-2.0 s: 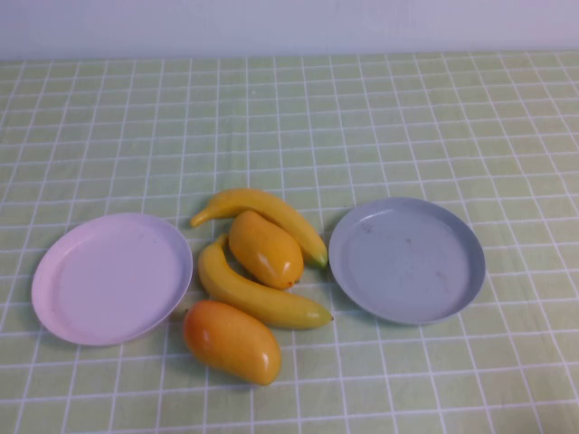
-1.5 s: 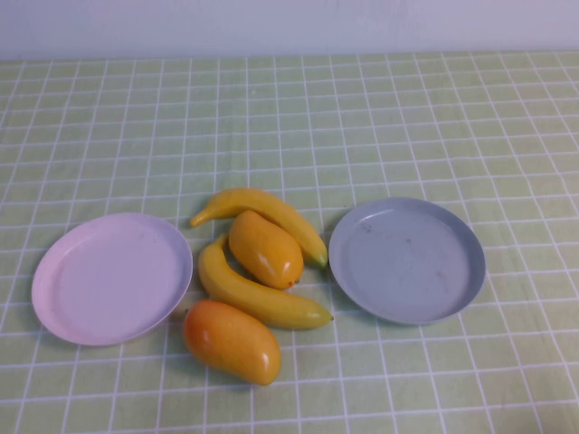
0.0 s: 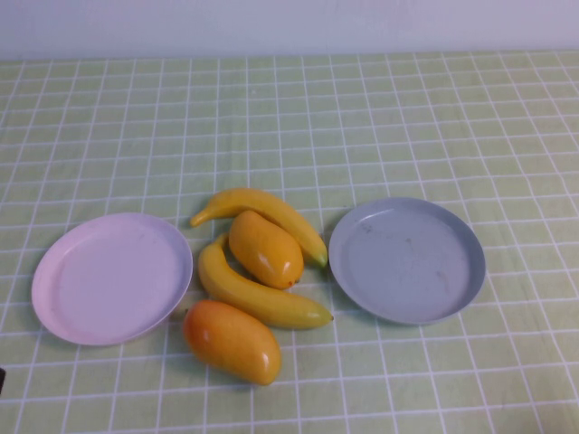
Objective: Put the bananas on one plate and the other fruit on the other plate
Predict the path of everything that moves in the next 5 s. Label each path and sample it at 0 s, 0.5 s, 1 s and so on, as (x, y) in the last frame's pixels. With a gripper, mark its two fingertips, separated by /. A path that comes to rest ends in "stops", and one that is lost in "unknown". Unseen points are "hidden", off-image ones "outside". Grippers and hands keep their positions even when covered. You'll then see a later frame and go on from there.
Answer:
red-orange mango: (232, 342) (232, 342) (232, 342) (232, 342) (232, 342) (233, 340) (226, 295) (103, 251) (121, 259) (127, 257) (129, 255)
robot's left gripper: outside (70, 325)/(70, 325) (195, 332)/(195, 332) (246, 311)/(234, 378) (254, 296)/(241, 359) (249, 315)/(232, 374) (224, 281)/(228, 333) (91, 238)/(132, 260) (89, 232)/(138, 256) (179, 189)/(196, 232) (248, 218)/(239, 261)

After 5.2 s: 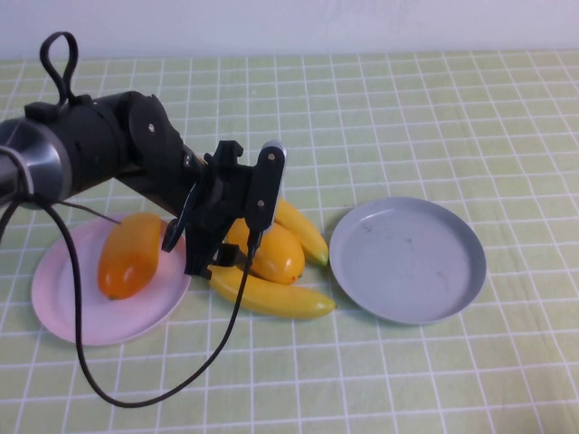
red-orange mango: (129, 255) (129, 255) (130, 255) (130, 255) (129, 255) (130, 255) (134, 255) (138, 256) stops
yellow-orange mango: (265, 247) (266, 250) (268, 249) (272, 228) (251, 167) (123, 235) (105, 254) (88, 273) (73, 287) stops
green-tipped banana: (270, 214) (271, 213) (275, 209) stops
robot's left gripper: (256, 212)/(246, 255) (260, 222)/(248, 263) (262, 225)/(251, 264) (268, 214)/(259, 253) (219, 150)/(255, 174) (75, 239)/(122, 253) (45, 276)/(91, 279) (36, 273)/(100, 275) (7, 207)/(15, 208) outside outside

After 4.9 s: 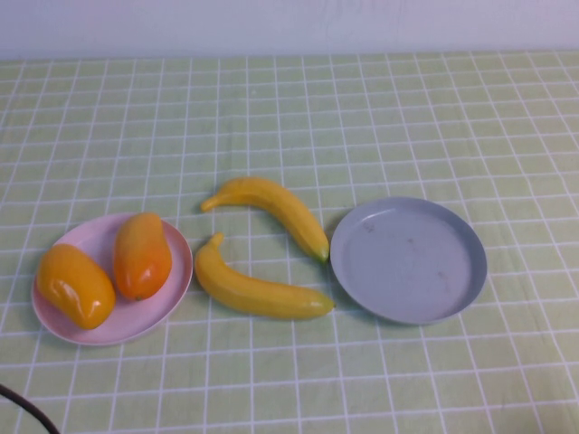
robot's right gripper: outside outside outside outside outside outside outside (577, 247)/(577, 247) (353, 222)/(353, 222) (255, 284)/(267, 253) (267, 317)/(276, 281)

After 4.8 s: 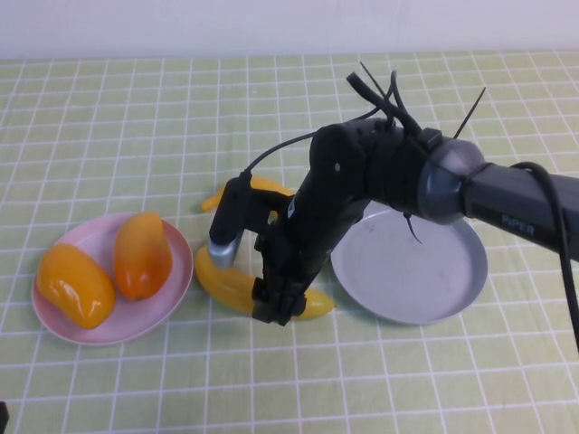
yellow banana: (254, 288) (256, 285) (265, 241) (393, 201) (428, 234) (418, 250) (418, 250) (418, 250) (421, 250) stops
green-tipped banana: (276, 207) (276, 207) (276, 207) (276, 207) (276, 207) (276, 207) (276, 207) (276, 207) (275, 209) (306, 181) (360, 134)
robot's right gripper: (262, 314)/(272, 277) (271, 318)/(278, 288) (268, 278)/(279, 256) (394, 198)/(418, 188) (414, 257)/(438, 251) (407, 260)/(450, 250) (322, 186)/(352, 166) (273, 214)/(298, 188) (284, 224)/(301, 208) (278, 197)/(296, 186) (355, 61)/(383, 50)

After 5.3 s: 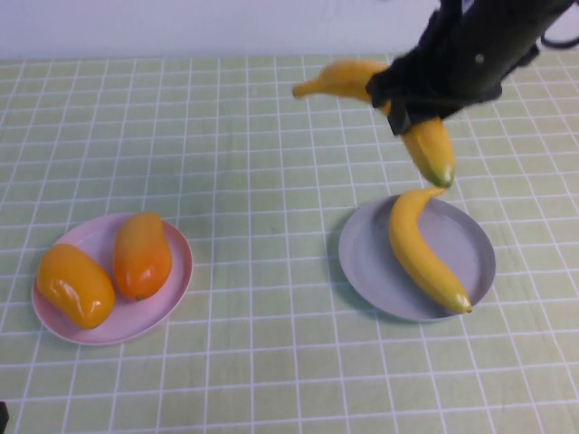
green-tipped banana: (392, 106) (386, 216) (379, 248) (381, 266) stops
robot's right gripper: (401, 127)/(432, 119) (381, 229)/(410, 230) (383, 258)/(411, 259) (381, 257)/(423, 257) (383, 246)/(384, 245) (493, 283)/(493, 283) outside outside outside outside outside

